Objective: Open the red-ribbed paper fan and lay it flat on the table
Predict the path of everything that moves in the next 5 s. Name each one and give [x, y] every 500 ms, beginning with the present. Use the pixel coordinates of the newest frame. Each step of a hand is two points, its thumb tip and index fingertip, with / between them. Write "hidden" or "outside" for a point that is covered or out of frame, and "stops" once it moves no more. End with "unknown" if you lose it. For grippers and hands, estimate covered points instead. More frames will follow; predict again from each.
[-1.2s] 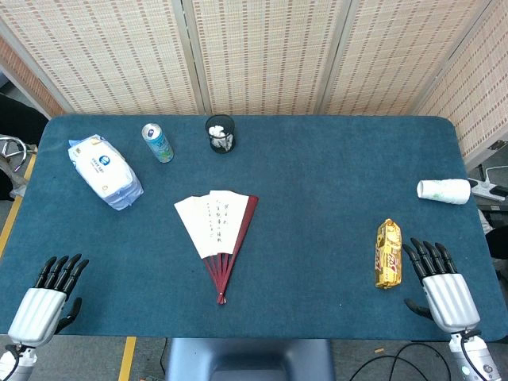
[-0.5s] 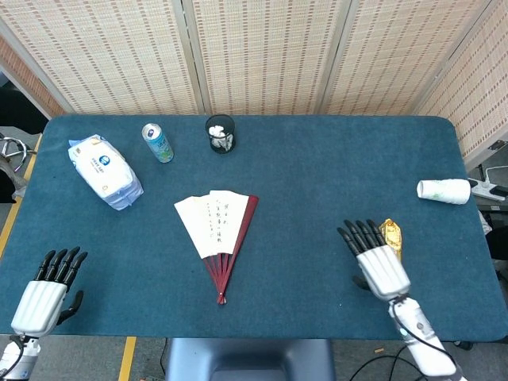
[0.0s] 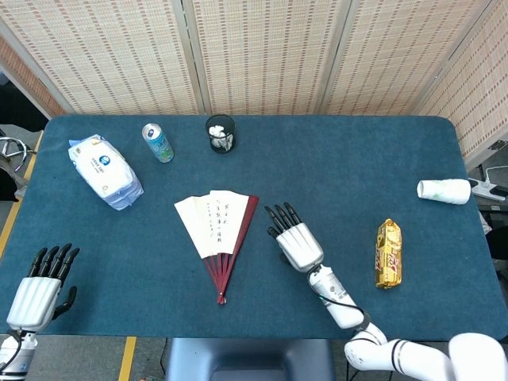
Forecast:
red-ribbed paper fan: [218, 233] [218, 233] [216, 232] [212, 228] [205, 224] [188, 224] [173, 223] [167, 221] [177, 209] [181, 206] [171, 223]
left robot hand: [75, 287]/[79, 248] [71, 286]/[74, 248] [67, 285]/[69, 247] [68, 284]/[71, 247] [89, 280]/[93, 248] [133, 266]/[131, 239] [163, 250]/[153, 220] [164, 237]/[156, 209] [142, 224]/[135, 195] [119, 218]/[118, 204] [112, 244]/[114, 222]
right robot hand: [279, 253]/[265, 207] [248, 249]/[234, 208] [230, 246]/[217, 210] [224, 240]/[211, 206] [208, 229]/[195, 193] [188, 221]/[175, 182] [176, 218]/[165, 179] [172, 215]/[161, 173] [190, 214]/[177, 162] [224, 223]/[206, 170] [251, 251]/[232, 203]

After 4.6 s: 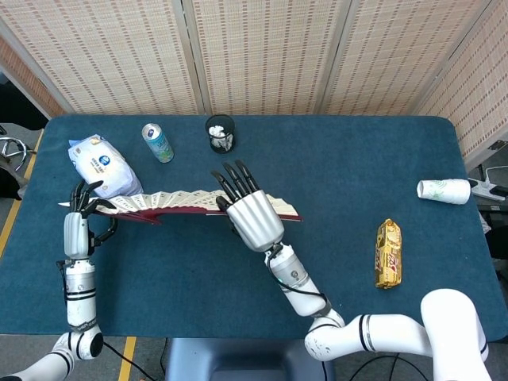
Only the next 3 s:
red-ribbed paper fan: [181, 206] [168, 227] [161, 240] [151, 252] [154, 266] [165, 270] [155, 259]
left robot hand: [114, 217]/[115, 207] [112, 251]/[114, 225] [106, 270]/[109, 231] [96, 284]/[101, 239] [97, 301]/[108, 257] [108, 304]/[121, 264] [95, 283]/[106, 244]
right robot hand: [231, 225]/[212, 172] [256, 257]/[237, 210] [272, 275]/[250, 238] [289, 282]/[267, 250] [311, 274]/[292, 243] [327, 274]/[309, 241] [331, 275]/[314, 243]

